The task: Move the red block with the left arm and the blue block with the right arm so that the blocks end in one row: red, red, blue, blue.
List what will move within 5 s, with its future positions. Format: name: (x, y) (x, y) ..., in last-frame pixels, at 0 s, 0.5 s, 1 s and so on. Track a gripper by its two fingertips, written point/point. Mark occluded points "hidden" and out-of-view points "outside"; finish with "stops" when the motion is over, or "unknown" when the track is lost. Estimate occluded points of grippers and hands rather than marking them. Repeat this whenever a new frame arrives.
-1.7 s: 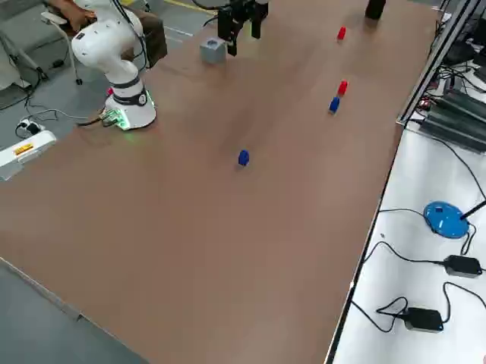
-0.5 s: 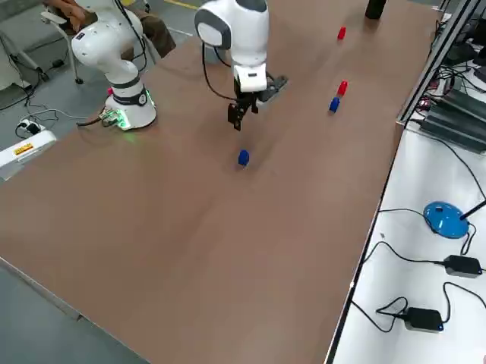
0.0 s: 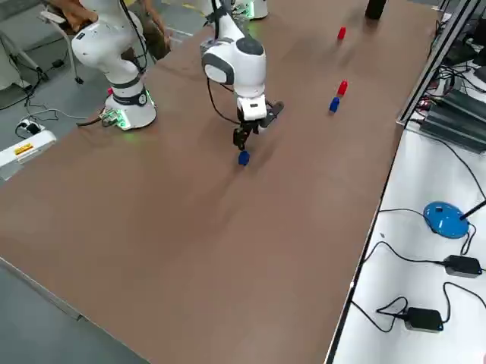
blue block: (244, 158) (244, 158) (244, 158) (244, 158) (244, 158) (244, 158) (245, 158) (247, 158) (257, 152) (271, 146) (288, 139)
red block: (342, 33) (342, 33) (342, 33) (342, 33) (342, 33) (343, 36) (344, 39) (345, 43) (349, 49) (351, 56) (351, 65)
left gripper: (241, 149)/(257, 134) (241, 157)/(253, 143) (241, 164)/(250, 152) (241, 162)/(249, 152) (241, 161)/(247, 153) (242, 159)/(247, 153) (243, 158)/(248, 152) (244, 156)/(249, 151) (255, 151)/(260, 146) (269, 144)/(274, 140) (286, 137)/(291, 133)
right gripper: outside outside (345, 22)/(350, 15) (344, 26)/(348, 20) (343, 30)/(346, 25) (343, 33)/(346, 30) (344, 37)/(347, 33) (345, 41)/(348, 37) (349, 47)/(351, 44) (351, 55)/(354, 51) (351, 63)/(354, 59)

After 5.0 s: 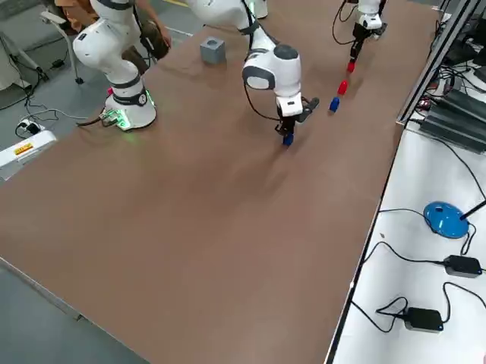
blue block: (288, 139) (302, 132) (310, 128) (315, 124) (320, 120) stops
left gripper: (286, 137)/(291, 133) (300, 130)/(305, 126) (308, 126)/(314, 121) (313, 123)/(319, 118) (318, 121)/(324, 115) (319, 118)/(327, 110) (318, 114)/(329, 103) (306, 102)/(320, 89) (278, 79)/(296, 64) (252, 60)/(272, 42) (230, 45)/(248, 27)
right gripper: (351, 63)/(354, 59) (352, 68)/(355, 64) (356, 63)/(359, 58) (360, 51)/(365, 45) (365, 40)/(371, 32) outside outside outside outside outside outside

